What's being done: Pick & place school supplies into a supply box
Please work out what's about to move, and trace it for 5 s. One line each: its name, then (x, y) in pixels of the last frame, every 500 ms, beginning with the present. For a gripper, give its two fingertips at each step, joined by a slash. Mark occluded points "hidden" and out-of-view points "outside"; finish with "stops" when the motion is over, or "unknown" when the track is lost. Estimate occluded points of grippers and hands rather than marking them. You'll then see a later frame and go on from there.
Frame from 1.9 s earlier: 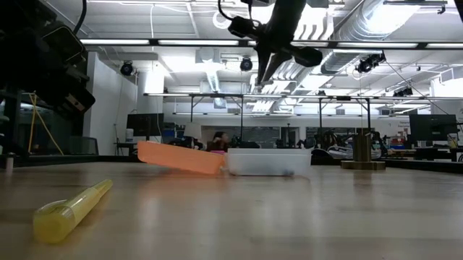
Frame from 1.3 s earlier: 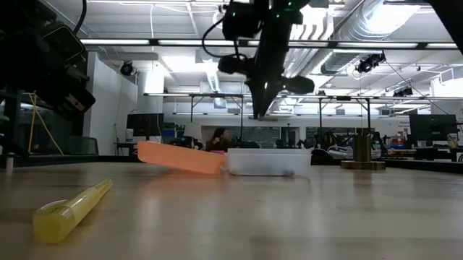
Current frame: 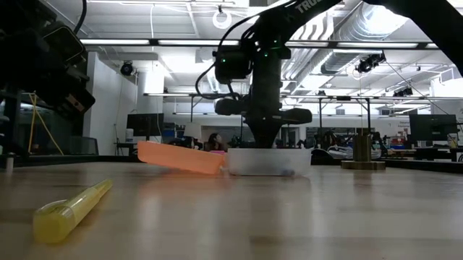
robot's left gripper: (75, 85)/(57, 67) (75, 85)/(57, 67) (75, 83)/(57, 66) (84, 88)/(71, 69) (86, 83)/(76, 63) (90, 75)/(80, 55) (97, 56)/(87, 35) (117, 35)/(112, 13) (126, 13)/outside (109, 15)/outside (81, 44)/(114, 22)
robot's right gripper: (261, 157)/(261, 157) (259, 157)/(264, 157) (264, 140)/(266, 141) (261, 84)/(263, 85) (269, 35)/(270, 36) (317, 14)/(318, 14) (330, 24)/(330, 24) (352, 24)/(352, 24) (362, 37)/(361, 37) (365, 39)/(365, 39) (371, 53)/(371, 53)

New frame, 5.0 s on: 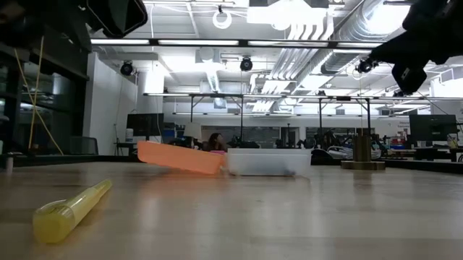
yellow highlighter: (72, 211) (72, 211) (72, 211) (72, 211) (71, 211) (91, 187) (116, 158) (230, 82) (306, 48) (339, 41) (343, 40)
robot's left gripper: (81, 44)/(114, 22) (83, 107)/(125, 94) (72, 145)/(114, 138) (69, 187)/(111, 181) (66, 207)/(109, 202) (78, 207)/(86, 207) (124, 165)/(129, 164) (242, 63)/(246, 60) (296, 41)/(300, 38) (332, 31)/(336, 27) (333, 31)/(336, 26)
robot's right gripper: (371, 53)/(371, 53) (376, 55)/(376, 56) (376, 57)/(376, 57) (376, 58)/(376, 58) (376, 58)/(376, 59) (377, 61)/(376, 61) (376, 61)/(376, 61) (379, 59)/(378, 60) (383, 33)/(383, 33) (365, 30)/(358, 44) (338, 27)/(330, 47)

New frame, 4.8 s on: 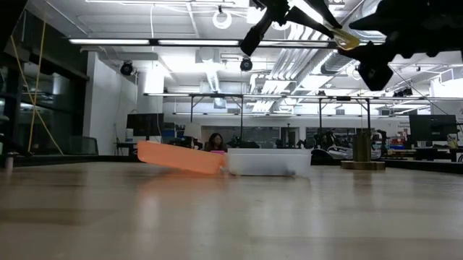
yellow highlighter: (343, 38) (342, 45) (342, 52) (343, 55) (347, 51) (348, 50) (346, 53) (342, 57) (335, 66) (325, 70) (313, 69)
robot's left gripper: (333, 31)/(336, 27) (332, 33)/(335, 29) (328, 41)/(332, 37) (329, 40)/(332, 37) (331, 38)/(334, 34) (332, 36)/(335, 32) (332, 37)/(335, 33) (326, 45)/(329, 42) (328, 44)/(330, 41) (317, 58)/(322, 54) (252, 97)/(258, 95)
robot's right gripper: (349, 28)/(340, 48) (326, 30)/(319, 51) (322, 30)/(315, 50) (327, 35)/(320, 55) (328, 33)/(320, 54) (328, 32)/(319, 52) (316, 27)/(309, 46) (305, 34)/(301, 46) (303, 41)/(303, 42) (299, 45)/(299, 46) (293, 51)/(293, 52)

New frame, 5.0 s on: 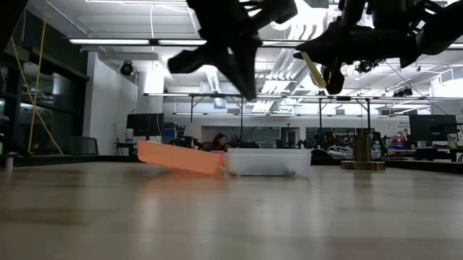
yellow highlighter: (313, 69) (284, 67) (259, 67) (253, 76) (248, 88) (245, 95) (249, 100) (257, 115) (265, 129) (271, 141) (276, 152)
robot's left gripper: (252, 97)/(258, 95) (191, 60)/(195, 59) (144, 27)/(148, 26) (120, 58)/(123, 56) (120, 61)/(121, 58) (115, 62)/(115, 58) (110, 54)/(110, 50) (109, 58)/(108, 55) stops
robot's right gripper: (293, 51)/(293, 52) (276, 44)/(276, 45) (246, 52)/(246, 52) (245, 59)/(245, 59) (238, 73)/(238, 74) (239, 83)/(239, 84) (240, 92)/(240, 93) (239, 105)/(240, 106) (247, 120)/(247, 120) (253, 128)/(253, 129) (252, 142)/(253, 143)

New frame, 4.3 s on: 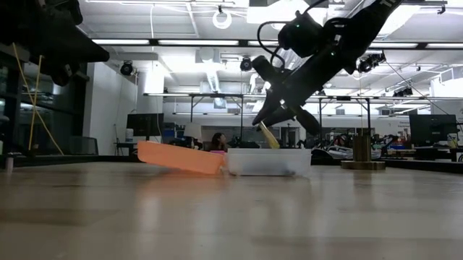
yellow highlighter: (270, 137) (274, 148) (278, 158) (282, 168) stops
robot's left gripper: (109, 58)/(108, 55) (109, 59)/(108, 56) (109, 59)/(108, 56) (109, 59)/(108, 55) (109, 57)/(108, 53) (112, 57)/(112, 54) (110, 60)/(109, 57) (99, 30)/(96, 25) (95, 21)/(91, 16) (95, 1)/outside (80, 2)/outside
robot's right gripper: (251, 124)/(251, 125) (252, 141)/(253, 142) (251, 141)/(254, 144) (248, 128)/(255, 135) (250, 84)/(254, 91) (294, 85)/(299, 90) (305, 63)/(308, 68) (302, 52)/(304, 59) (323, 49)/(322, 58) (350, 36)/(347, 47) (357, 34)/(353, 45)

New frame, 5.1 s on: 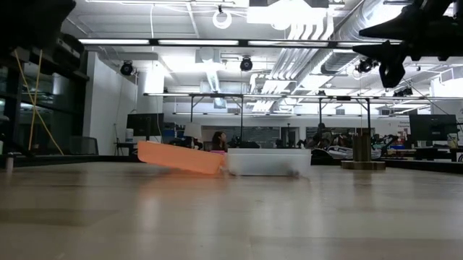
robot's left gripper: (76, 10)/(70, 5) (70, 8)/(63, 2) (83, 18)/(78, 14) (85, 20)/(80, 16) (96, 31)/(93, 27) (96, 38)/(92, 34) stops
robot's right gripper: (357, 35)/(353, 46) (361, 23)/(356, 35) (352, 55)/(352, 63) (357, 51)/(355, 60) stops

